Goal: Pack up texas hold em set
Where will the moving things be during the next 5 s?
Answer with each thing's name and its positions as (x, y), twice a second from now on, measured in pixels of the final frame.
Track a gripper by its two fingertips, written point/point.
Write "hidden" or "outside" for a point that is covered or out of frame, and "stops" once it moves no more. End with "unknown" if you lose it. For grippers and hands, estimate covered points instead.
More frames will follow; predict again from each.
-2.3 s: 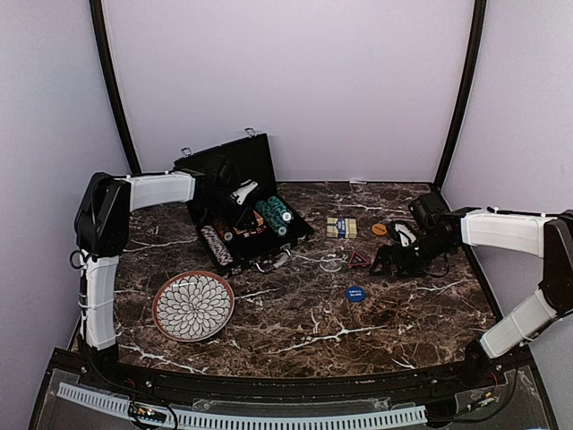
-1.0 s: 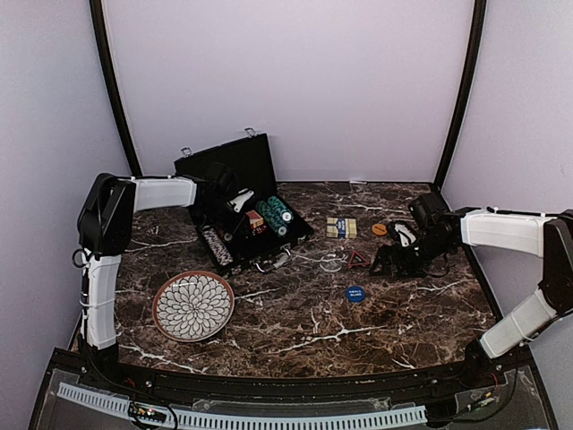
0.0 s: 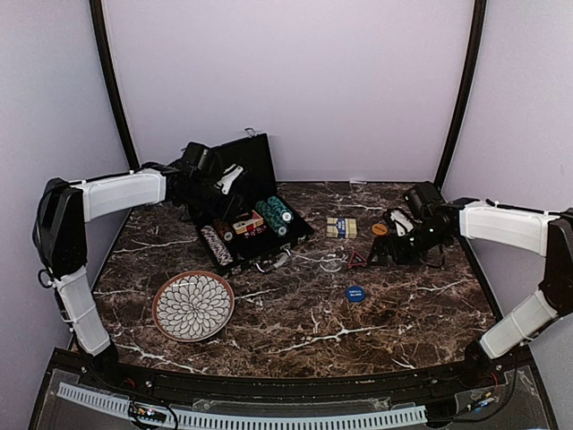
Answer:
robot's left gripper: (240, 208)/(252, 216) (210, 199)/(238, 208) (206, 219)/(234, 224) (213, 223)/(241, 228) (224, 218)/(250, 222) (244, 206)/(267, 207) (249, 222)/(269, 222) (248, 222)/(270, 221) (248, 208)/(271, 207) stops
robot's right gripper: (368, 262)/(396, 262) (355, 261)/(386, 254) (342, 269)/(372, 257) (327, 239)/(359, 230) (321, 222)/(353, 218) (326, 230)/(357, 225) (333, 231)/(364, 226) (331, 222)/(362, 219) (332, 226)/(362, 228) (325, 238)/(354, 243) (330, 227)/(359, 221)

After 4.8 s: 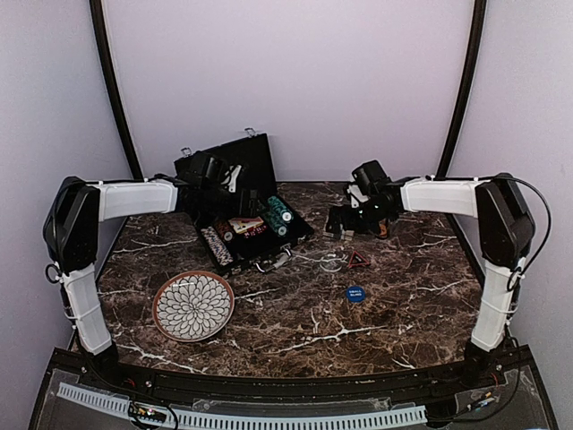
blue and cream card deck: (339, 229) (338, 228) (339, 227) (340, 226) (321, 212) (305, 204) (301, 212) (297, 219) (292, 219) (257, 220) (257, 223)
robot's left gripper: (245, 209)/(269, 209) (243, 208)/(267, 208) (243, 208)/(267, 208) (241, 210)/(266, 211) (254, 198)/(272, 205) (270, 177)/(270, 205) (286, 191)/(276, 216) (293, 204)/(283, 222) (290, 203)/(283, 217) (242, 209)/(249, 220) (243, 212)/(253, 223)
robot's right gripper: (327, 229)/(357, 231) (335, 240)/(361, 228) (337, 237)/(358, 223) (337, 234)/(351, 224) (339, 229)/(353, 220) (305, 225)/(315, 212) (300, 235)/(309, 221) (300, 236)/(309, 222) (300, 233)/(312, 216) (323, 221)/(340, 206) (325, 234)/(343, 219)

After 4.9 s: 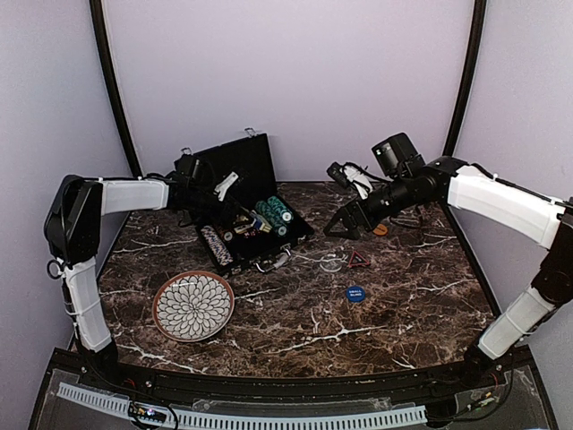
blue and cream card deck: (256, 221) (261, 230) (260, 231) (260, 233) (260, 234) (260, 234) stops
robot's left gripper: (243, 209)/(252, 220) (249, 217)/(259, 229) (250, 217)/(260, 229) (248, 219)/(258, 232) (249, 221)/(259, 234) (250, 223)/(261, 236) (250, 225)/(261, 238) (246, 230)/(260, 245) (241, 226)/(257, 241) (239, 242)/(255, 249) (243, 245)/(259, 250)
robot's right gripper: (325, 233)/(342, 219) (328, 235)/(346, 221) (329, 236)/(347, 223) (329, 238)/(347, 225) (328, 243)/(346, 231) (328, 246)/(346, 234) (328, 249)/(345, 237) stops

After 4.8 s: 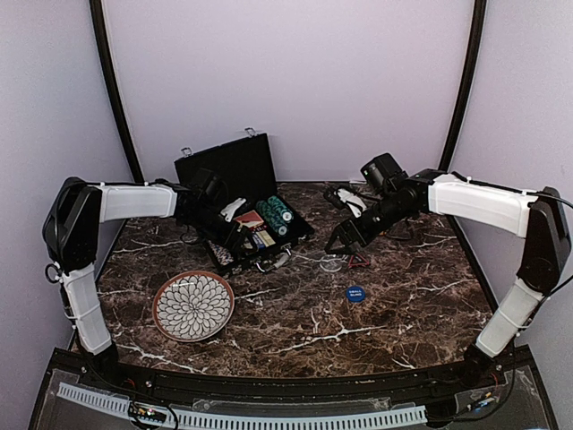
robot's left gripper: (240, 244)/(256, 250) (246, 243)/(262, 247) (246, 243)/(263, 247) (245, 244)/(263, 249) (246, 244)/(263, 248) (252, 243)/(269, 240) (246, 232)/(265, 231) (252, 234)/(270, 232) (252, 239)/(269, 238) (259, 221)/(282, 226) (268, 218)/(291, 227)
robot's right gripper: (327, 251)/(343, 239) (327, 252)/(344, 240) (329, 254)/(347, 243) (330, 254)/(349, 243) (330, 254)/(349, 244) (330, 254)/(349, 244) (329, 256)/(348, 245) (329, 256)/(348, 246) (329, 257)/(347, 247) (345, 250)/(370, 242) (347, 268)/(375, 255)

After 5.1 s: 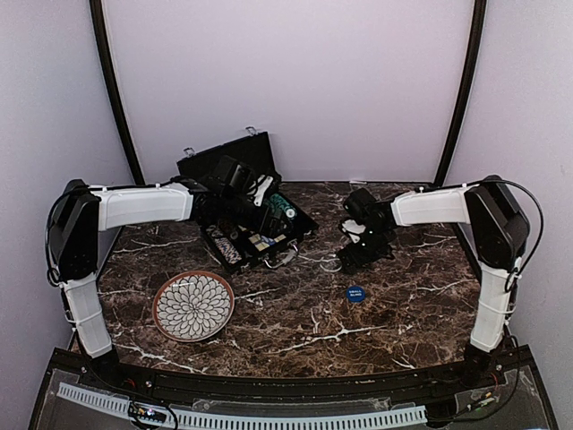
robot's left gripper: (267, 219)/(290, 228) (264, 219)/(288, 228) (254, 211)/(280, 220) (253, 211)/(279, 221) (253, 212)/(279, 221) (254, 212)/(280, 221) (254, 212)/(280, 221) (254, 212)/(280, 221) (250, 215)/(277, 224) (215, 204)/(244, 207) (202, 206)/(232, 208)
robot's right gripper: (345, 271)/(371, 258) (351, 267)/(362, 260) (336, 253)/(355, 242) (338, 259)/(365, 249) (341, 269)/(367, 260) (337, 266)/(364, 260) (336, 262)/(359, 259) (337, 262)/(357, 260) (331, 251)/(352, 247) (284, 216)/(303, 213) (255, 226)/(273, 223)

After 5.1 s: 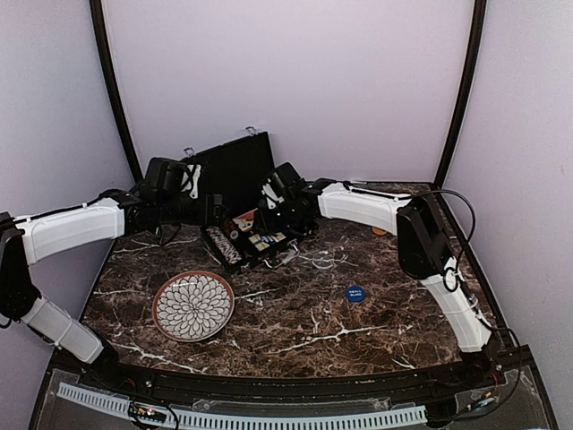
clear round dealer button: (323, 260) (323, 260) (323, 260) (323, 260) hidden hidden hidden hidden hidden hidden (250, 218)
robot's left gripper: (200, 206)/(231, 208) (203, 208)/(233, 211) (248, 215)/(274, 224) (309, 232)/(333, 250) (314, 248)/(336, 269) (318, 254)/(332, 267) (312, 235)/(327, 248) (250, 195)/(268, 202) (241, 209)/(258, 215) (242, 212)/(261, 219) (240, 200)/(266, 207)
robot's right gripper: (255, 230)/(273, 227) (251, 235)/(277, 230) (307, 190)/(337, 191) (355, 218)/(387, 220) (366, 222)/(398, 225) (368, 223)/(400, 227) (369, 221)/(401, 224) (370, 223)/(402, 226) (370, 225)/(403, 227) (374, 226)/(406, 227) (374, 229)/(405, 229)

